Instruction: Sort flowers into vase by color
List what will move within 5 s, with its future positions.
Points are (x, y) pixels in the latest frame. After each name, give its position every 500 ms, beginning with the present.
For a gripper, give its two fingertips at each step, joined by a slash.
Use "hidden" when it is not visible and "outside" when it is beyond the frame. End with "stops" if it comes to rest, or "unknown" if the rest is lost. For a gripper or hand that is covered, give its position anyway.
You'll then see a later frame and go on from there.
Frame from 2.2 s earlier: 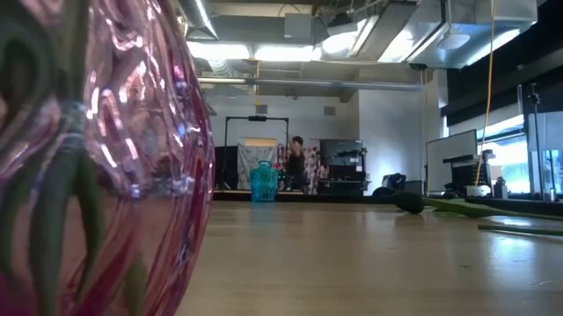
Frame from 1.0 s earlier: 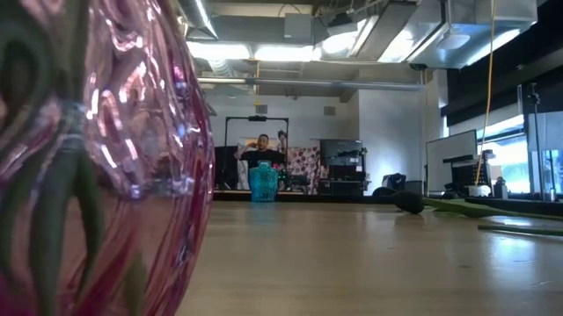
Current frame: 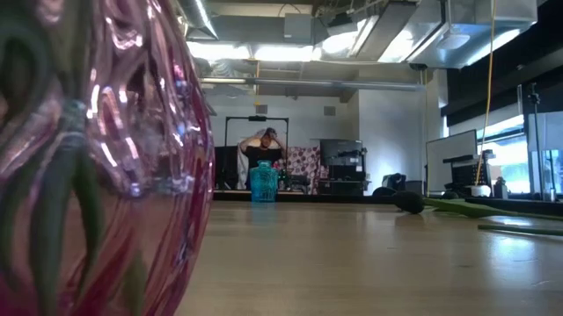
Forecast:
pink tulip: hidden (225, 208) (225, 208) (225, 208) (229, 208) (251, 209) (339, 212) (341, 213) (346, 214) (361, 215) (359, 210)
robot's left gripper: (150, 136)/(150, 136) (189, 170)/(191, 172) (151, 100)/(152, 99) (118, 28)/(116, 23) (120, 31)/(119, 26) (113, 29)/(112, 23) (113, 31)/(111, 25) (121, 39)/(120, 34) (105, 71)/(104, 69) (88, 76)/(88, 74) (83, 123)/(84, 121)
robot's right gripper: outside (445, 26)/(420, 13) (400, 60)/(381, 44) (276, 154)/(275, 152) (260, 219)/(263, 214) (300, 235)/(300, 235) (487, 235)/(475, 230) (352, 176)/(348, 173) (332, 228)/(331, 222) (366, 226)/(360, 223) (358, 227)/(357, 226)

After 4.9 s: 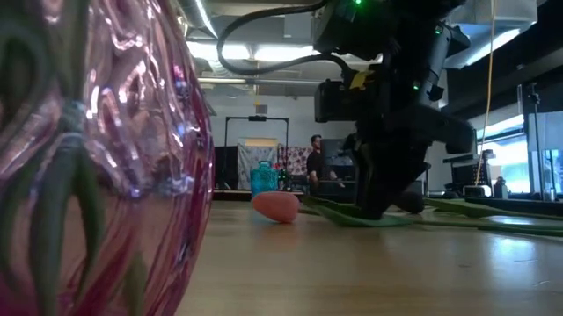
pink tulip: (369, 216) (339, 197) hidden hidden hidden hidden (62, 49) (64, 76) (65, 103) (66, 114) (66, 114)
robot's left gripper: (82, 114)/(83, 112) (82, 142)/(83, 140) (88, 138)/(88, 136) (100, 130)/(101, 128) (104, 125)/(105, 122) (107, 122)/(108, 119) (107, 122)/(108, 119) (109, 120)/(110, 117) (114, 125)/(118, 119) (132, 140)/(145, 134) (121, 173)/(136, 170)
robot's right gripper: (363, 228)/(358, 225) (308, 105)/(308, 105) outside outside outside outside outside outside outside outside outside

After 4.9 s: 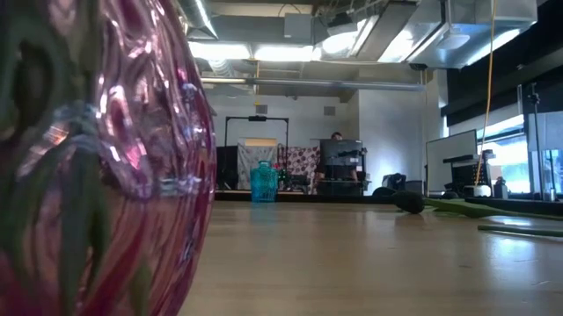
black tulip: hidden hidden hidden (204, 203) (216, 183) (257, 99) (305, 32) (318, 9) (318, 7) (306, 6) (289, 25)
robot's left gripper: (120, 171)/(136, 168) (126, 195)/(141, 192) (127, 207)/(131, 206) (153, 208)/(153, 208) (195, 187)/(195, 187) (225, 109)/(225, 109) (251, 57)/(251, 57) outside outside outside (166, 65)/(167, 58)
robot's right gripper: outside outside outside outside outside outside/(356, 27) outside/(329, 19) outside outside outside (308, 24)/(308, 24)

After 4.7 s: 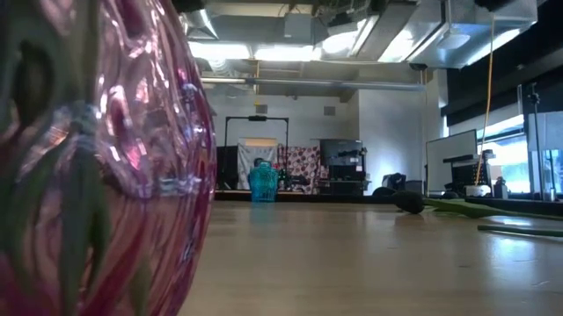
black tulip: (290, 5) (288, 38) (286, 70) (284, 98) (285, 103) (286, 108) (287, 113) stops
black tulip: (466, 208) (466, 208) (466, 208) (466, 208) (466, 208) (466, 208) (466, 208) (466, 208) (466, 208) (467, 208) (455, 195)
robot's left gripper: (207, 8)/outside (159, 104)/(160, 100) (157, 122)/(157, 118) (182, 113)/(183, 110) (210, 87)/(210, 82) (209, 79)/(209, 72) (203, 78)/(201, 72) (195, 69)/(192, 61) (181, 54)/(174, 43) (173, 46)/(165, 33) (173, 47)/(165, 34)
robot's right gripper: outside (303, 31)/(304, 31) (291, 57)/(291, 57) (285, 71)/(285, 72) (279, 87)/(285, 90) (283, 84)/(297, 91) (295, 69)/(311, 74) (316, 38)/(330, 43) (404, 86)/(408, 93) (461, 199)/(474, 190) (440, 211)/(446, 209)

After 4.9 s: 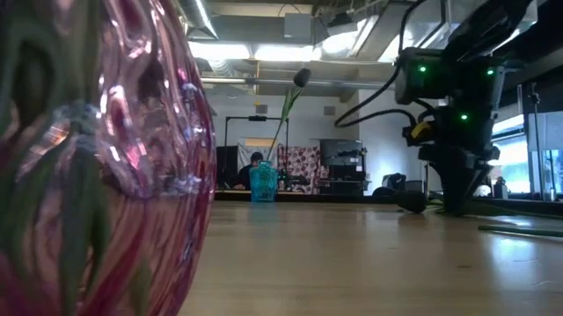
black tulip: (468, 207) (402, 144) (337, 82) (300, 42) (297, 37) (290, 37) (273, 39) (221, 56) (222, 82) (235, 92) (239, 97)
robot's left gripper: (173, 48)/(165, 35) (177, 56)/(170, 43) (226, 32)/(224, 21) (270, 26)/(272, 17) outside outside outside (221, 45)/(221, 45) (224, 83)/(224, 83) (233, 80)/(233, 80) (241, 87)/(241, 87)
robot's right gripper: (450, 213)/(458, 209) (360, 152)/(361, 152) outside outside outside outside outside outside outside outside/(334, 10) (315, 5)/(323, 23)

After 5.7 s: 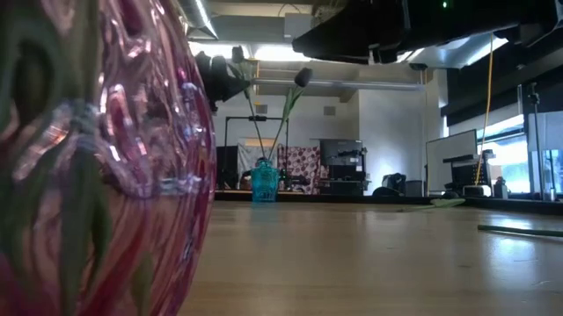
black tulip: (249, 99) (249, 113) stops
robot's left gripper: (248, 87)/(248, 87) (253, 104)/(255, 98) (232, 101)/(236, 95) (200, 69)/(205, 63) (165, 10)/outside (150, 39)/(135, 18) (146, 49)/(131, 29) (150, 42)/(135, 25) (152, 43)/(138, 28) stops
robot's right gripper: (293, 49)/(303, 55) (296, 56)/(308, 60) (300, 57)/(314, 62) (328, 62)/(336, 70) (329, 64)/(336, 71) (345, 91)/(347, 90) (430, 62)/(417, 75) outside outside outside outside

